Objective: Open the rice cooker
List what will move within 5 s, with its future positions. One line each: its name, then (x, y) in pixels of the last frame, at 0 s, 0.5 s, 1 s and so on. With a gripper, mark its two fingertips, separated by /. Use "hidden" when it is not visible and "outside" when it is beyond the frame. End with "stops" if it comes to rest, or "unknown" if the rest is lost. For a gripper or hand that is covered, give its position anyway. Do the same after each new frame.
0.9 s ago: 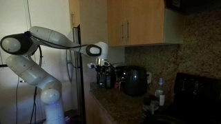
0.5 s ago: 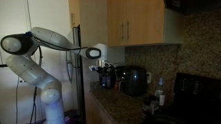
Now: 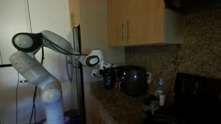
robot gripper: (106, 87)/(116, 86) (108, 87)/(117, 86) (112, 87)/(120, 85) (117, 86)/(123, 85) (120, 86)/(125, 84) (121, 85)/(126, 84) (121, 85)/(126, 85) (121, 85)/(125, 85) (121, 85)/(123, 85) (120, 86)/(122, 87) (118, 88)/(121, 88)

